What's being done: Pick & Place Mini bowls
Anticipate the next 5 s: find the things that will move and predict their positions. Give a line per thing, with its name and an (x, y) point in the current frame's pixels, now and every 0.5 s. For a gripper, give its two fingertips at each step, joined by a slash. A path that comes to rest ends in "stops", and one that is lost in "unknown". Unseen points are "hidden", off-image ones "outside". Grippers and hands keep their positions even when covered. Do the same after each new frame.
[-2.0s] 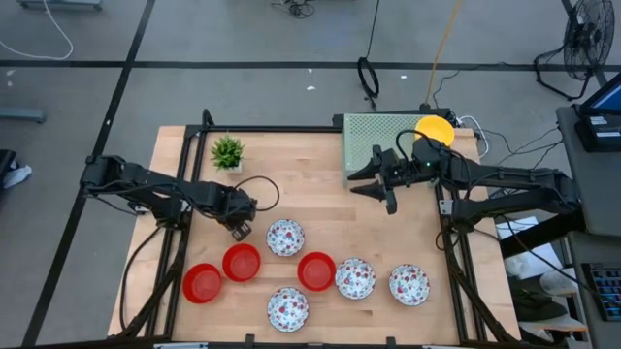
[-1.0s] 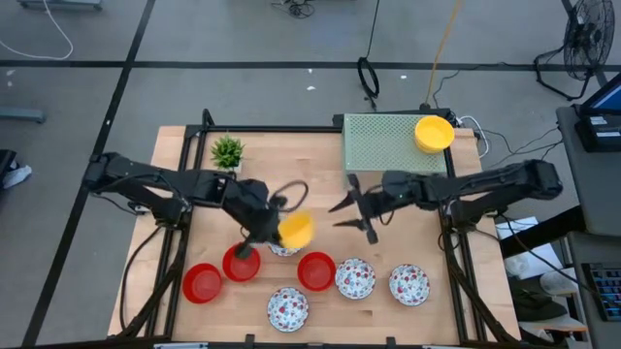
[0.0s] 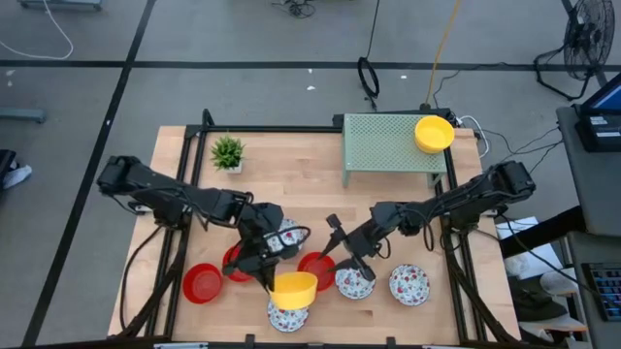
yellow bowl: (293, 290) (303, 280) (304, 279) (306, 280) (313, 279) (320, 252) (327, 226) (329, 210) (334, 205) (347, 183) (385, 149)
robot's left gripper: (270, 294)/(270, 294) (282, 284)/(282, 284) (281, 280)/(280, 280) (282, 279)/(281, 279) (291, 285)/(281, 289) (333, 243)/(322, 263) (334, 214)/(329, 234) (331, 199)/(327, 219) (330, 187)/(329, 214) (316, 164)/(326, 192) (312, 161)/(324, 187)
robot's right gripper: (325, 273)/(318, 261) (331, 287)/(322, 277) (332, 289)/(325, 282) (330, 286)/(329, 286) (332, 291)/(332, 291) (334, 263)/(334, 263) (338, 232)/(338, 232) (338, 217)/(338, 217) (339, 215)/(339, 215) (346, 198)/(346, 198) (377, 163)/(377, 163)

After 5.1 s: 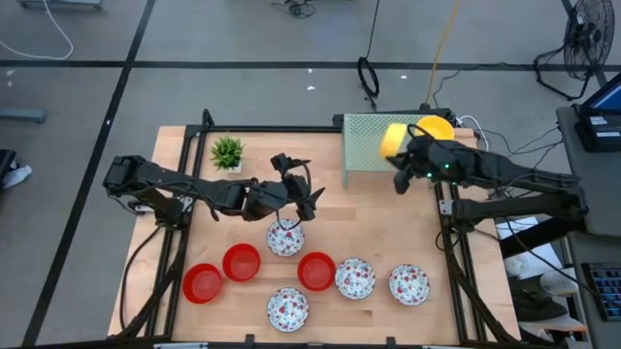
yellow bowl: (394, 142) (420, 133) (446, 125) (443, 122) (437, 124) hidden hidden (434, 133) stops
robot's left gripper: (312, 160)/(325, 187) (311, 161)/(325, 187) (311, 162)/(325, 187) (310, 163)/(323, 188) (310, 163)/(323, 188) (310, 163)/(323, 188) (311, 162)/(324, 187) (310, 162)/(324, 187) (312, 169)/(325, 195) (310, 171)/(322, 196) (307, 173)/(319, 197)
robot's right gripper: (387, 156)/(387, 156) (416, 139)/(416, 139) (436, 142)/(436, 142) (431, 137)/(431, 137) (427, 139)/(429, 138) (429, 140)/(434, 135) (403, 144)/(410, 139) (358, 199)/(360, 193) (385, 261)/(387, 256) (384, 287)/(387, 283) (368, 287)/(367, 280)

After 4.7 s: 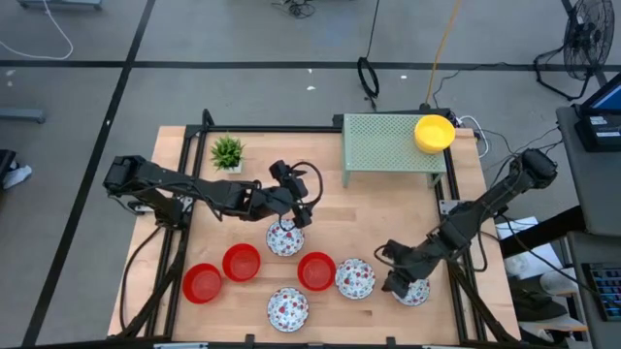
floral patterned bowl: (409, 285) (409, 285) (409, 285) (409, 285) (409, 285) (409, 285) (409, 285) (414, 277) (414, 263) (414, 253) (405, 242)
robot's right gripper: (382, 290)/(384, 286) (362, 282)/(359, 274) (367, 280)/(366, 270) (362, 282)/(364, 272) (376, 307)/(381, 301) (401, 305)/(408, 298) (391, 303)/(397, 295) (399, 295)/(404, 285) (410, 276)/(412, 271) (407, 271)/(408, 269) (402, 256)/(402, 256)

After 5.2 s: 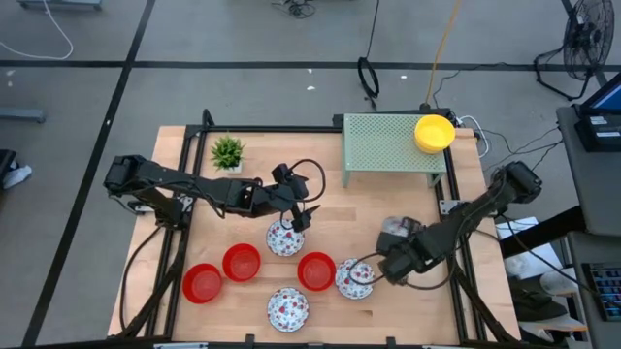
floral patterned bowl: (399, 236) (379, 199) (386, 156) (394, 143) (396, 142) hidden hidden hidden (396, 133) stops
robot's left gripper: (309, 179)/(320, 205) (310, 179)/(320, 204) (309, 173)/(319, 198) (309, 173)/(319, 198) (309, 174)/(319, 199) (312, 179)/(320, 205) (312, 179)/(320, 204) (312, 179)/(320, 204) (312, 178)/(320, 204) (317, 182)/(324, 208) (317, 208)/(318, 234)
robot's right gripper: (393, 251)/(393, 251) (376, 214)/(376, 214) (387, 173)/(387, 173) (392, 159)/(392, 159) (392, 160)/(392, 160) (393, 161)/(393, 161) (393, 154)/(393, 153) (397, 152)/(398, 146) (398, 152)/(399, 145) (369, 186)/(371, 178) (360, 260)/(358, 252)

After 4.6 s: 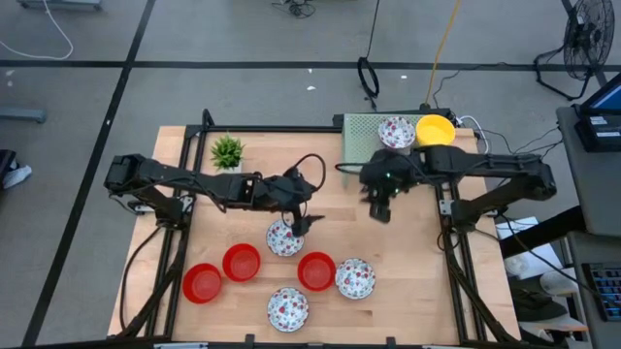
floral patterned bowl: (355, 278) (355, 278) (355, 278) (355, 278) (355, 278) (355, 277) (354, 272) (352, 266) (352, 259) (355, 244) (356, 241)
robot's left gripper: (319, 189)/(324, 216) (317, 210)/(318, 236) (314, 218)/(316, 244) (269, 211)/(274, 236) (262, 215)/(270, 239) stops
robot's right gripper: (360, 201)/(361, 194) (361, 270)/(359, 262) (363, 282)/(361, 274) (363, 278)/(362, 269) (366, 292)/(364, 284) (360, 298)/(358, 288) (360, 304)/(357, 295) (361, 295)/(358, 286) (353, 278)/(352, 269) (355, 261)/(355, 257) (354, 260)/(354, 260)

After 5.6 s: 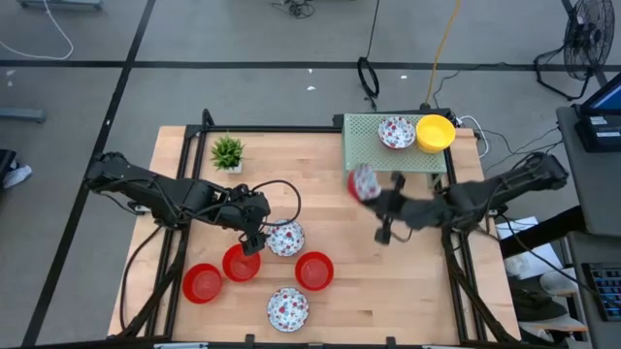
floral patterned bowl: (365, 183) (388, 148) (405, 120) (399, 124) (402, 123) (401, 126) (399, 130) stops
robot's left gripper: (263, 210)/(270, 236) (263, 210)/(270, 236) (264, 206)/(272, 231) (264, 206)/(271, 231) (266, 206)/(272, 232) (266, 206)/(272, 232) (266, 206)/(272, 232) (266, 206)/(272, 232) (266, 206)/(272, 232) (266, 205)/(272, 231) (270, 230)/(268, 257)
robot's right gripper: (360, 201)/(360, 201) (378, 150)/(378, 150) (393, 133)/(393, 133) (386, 138)/(386, 138) (389, 136)/(390, 135) (388, 139)/(388, 139) (385, 142)/(386, 141) (383, 142)/(386, 138) (357, 176)/(358, 168) (339, 241)/(337, 233) (338, 240)/(336, 231)

